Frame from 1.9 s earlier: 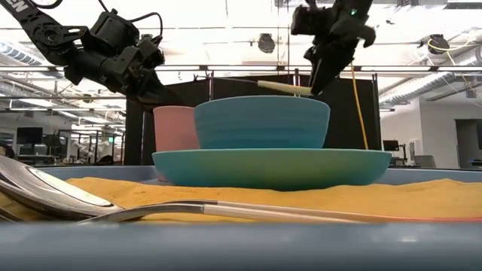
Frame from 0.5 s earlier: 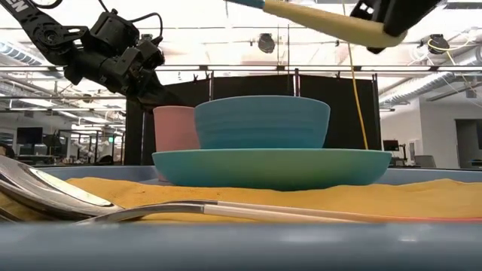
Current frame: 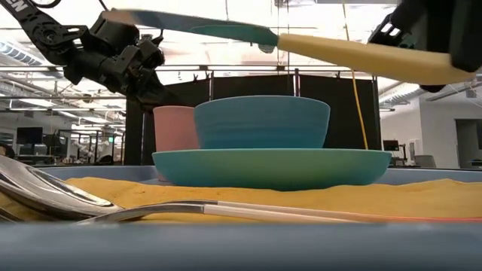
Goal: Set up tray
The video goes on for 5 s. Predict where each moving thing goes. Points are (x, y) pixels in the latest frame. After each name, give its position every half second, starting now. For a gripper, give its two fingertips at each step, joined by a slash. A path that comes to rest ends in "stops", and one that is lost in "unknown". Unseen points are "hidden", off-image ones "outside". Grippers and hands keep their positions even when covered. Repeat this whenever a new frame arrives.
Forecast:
knife with pale yellow handle: (292, 44) (304, 88) (297, 117) (289, 146) (285, 167) (283, 182) (282, 188) (287, 191) stops
robot's right gripper: outside/(465, 54) outside outside outside outside outside/(461, 191) outside/(462, 192) outside/(475, 196) (480, 188)/(454, 191) (475, 186)/(448, 190) (477, 181)/(440, 189)

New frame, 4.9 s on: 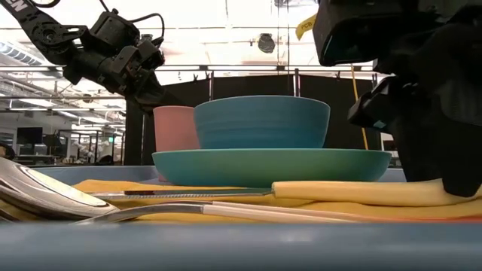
robot's left gripper: (183, 107)/(183, 106) (183, 108)/(182, 107) (183, 108)/(182, 107) (183, 108)/(182, 107) (183, 109)/(182, 108) (189, 95)/(188, 93) (172, 40)/(171, 37) (152, 30)/(150, 28) (136, 50)/(134, 48) (130, 77)/(128, 76) (131, 82)/(129, 81)
robot's right gripper: outside/(446, 189) outside/(449, 189) (457, 139)/(429, 154) outside/(350, 14) outside outside outside outside (414, 6)/(414, 6) (410, 57)/(410, 57) (409, 65)/(409, 65)

